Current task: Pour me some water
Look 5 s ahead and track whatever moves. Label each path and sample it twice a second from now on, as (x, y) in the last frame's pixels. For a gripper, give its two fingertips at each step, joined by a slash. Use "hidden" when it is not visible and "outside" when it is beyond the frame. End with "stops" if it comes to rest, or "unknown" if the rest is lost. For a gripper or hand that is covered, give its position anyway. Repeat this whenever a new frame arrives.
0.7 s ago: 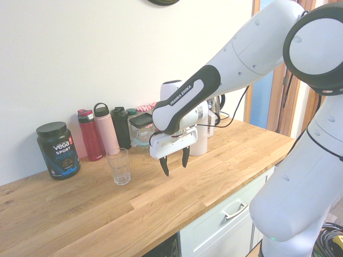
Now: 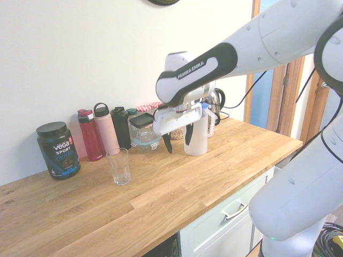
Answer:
translucent pitcher with blue lid: (196, 128) (196, 128) (196, 128) (196, 128) (196, 128) (196, 128) (190, 127) (179, 126) (168, 124) (151, 132) (145, 138)
robot gripper with black fingers: (171, 154)/(188, 145) (186, 139)/(201, 131) (201, 124)/(215, 117) (206, 121)/(219, 115) (205, 124)/(216, 118) (206, 124)/(215, 120) (202, 123)/(208, 119) (192, 119)/(197, 115) (182, 115)/(186, 111) (165, 122)/(168, 117) (157, 124)/(160, 120)

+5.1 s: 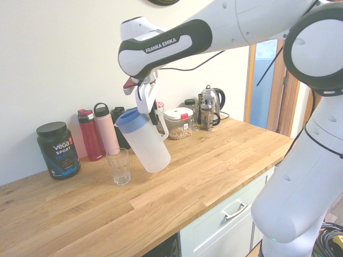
translucent pitcher with blue lid: (144, 139) (147, 141) (150, 143) (152, 143) (147, 142) (143, 139) (162, 123) (186, 119) (194, 120) (191, 127) (191, 129)
robot gripper with black fingers: (156, 125)/(158, 120) (155, 125)/(157, 121) (153, 126)/(155, 121) (154, 125)/(156, 121) (153, 124)/(155, 120) (152, 122)/(155, 118) (174, 108)/(177, 105) (199, 109)/(203, 106) (206, 114)/(212, 112) (203, 122)/(208, 120) (202, 125)/(208, 122)

